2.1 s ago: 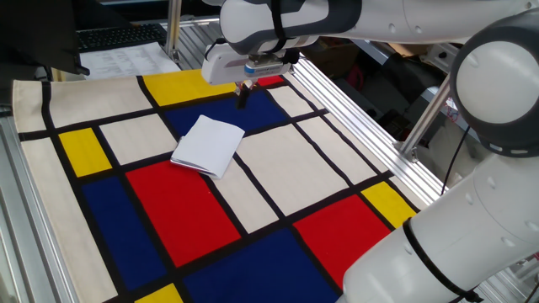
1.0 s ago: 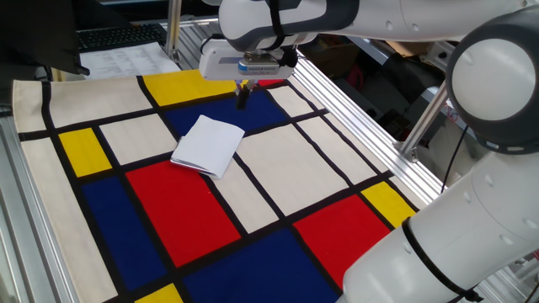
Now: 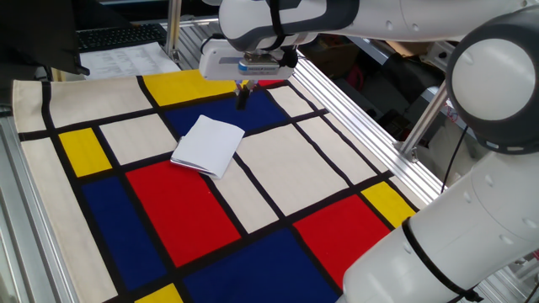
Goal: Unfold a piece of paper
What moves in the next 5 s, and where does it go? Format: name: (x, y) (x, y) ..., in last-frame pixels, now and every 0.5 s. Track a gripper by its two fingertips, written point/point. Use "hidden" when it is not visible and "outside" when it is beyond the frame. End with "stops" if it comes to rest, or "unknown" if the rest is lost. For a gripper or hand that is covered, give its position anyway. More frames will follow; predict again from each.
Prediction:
gripper: (239, 108)/(239, 108) (240, 108)/(240, 108) (243, 112)/(243, 112) (246, 114)/(246, 114) (247, 114)/(247, 114) (247, 114)/(247, 114) (248, 114)/(248, 114) (246, 115)/(246, 115) (237, 114)/(237, 114) (222, 115)/(222, 115) (219, 114)/(219, 114)

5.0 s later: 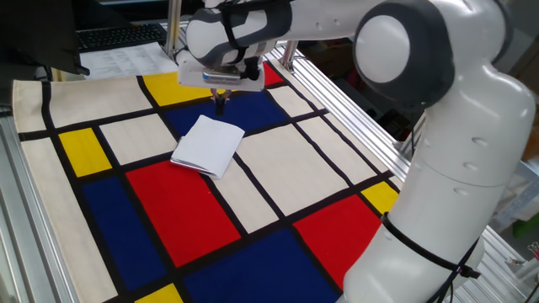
gripper: (219, 114)/(219, 114) (218, 115)/(218, 115) (214, 114)/(214, 114) (214, 114)/(214, 114) (214, 114)/(214, 114) (212, 116)/(212, 116) (201, 121)/(201, 121) stops

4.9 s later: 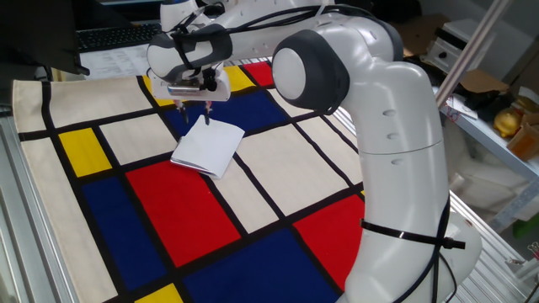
gripper: (197, 122)/(197, 122) (197, 122)/(197, 122) (211, 125)/(183, 125) (210, 131)/(183, 131) (211, 130)/(184, 131) (212, 132)/(186, 134) (215, 134)/(188, 136) (216, 135)/(189, 137) (217, 131)/(190, 134) (222, 127)/(194, 131) (225, 125)/(198, 129)

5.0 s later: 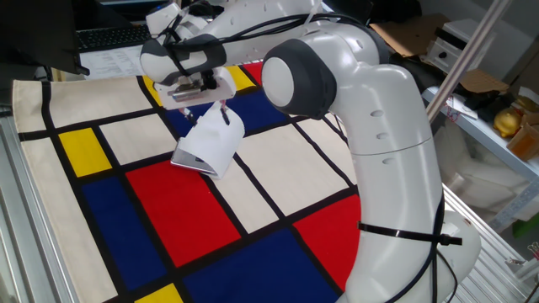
white sheet of paper: (211, 141) (212, 141) (214, 140) (216, 140) (219, 141) (224, 146) (231, 152) (235, 156) stops
gripper: (226, 124)/(199, 129) (234, 117)/(207, 123) (242, 117)/(215, 125) (253, 119)/(226, 127) (266, 124)/(238, 134) (274, 124)/(248, 136) (276, 117)/(253, 134) (276, 115)/(253, 132) (273, 118)/(248, 132) stops

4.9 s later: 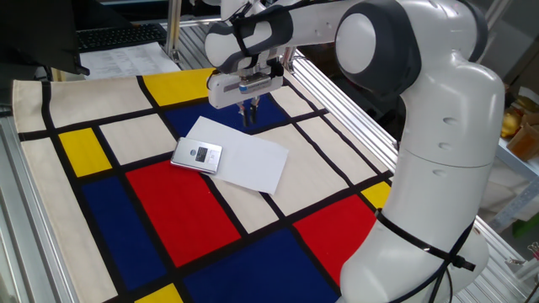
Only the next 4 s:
gripper: (273, 118)/(248, 132) (270, 119)/(245, 132) (247, 124)/(247, 124) (247, 122)/(247, 122) (248, 126)/(248, 126) (247, 133)/(247, 133) (248, 130)/(248, 130) (252, 124)/(252, 124) (253, 133)/(253, 133)

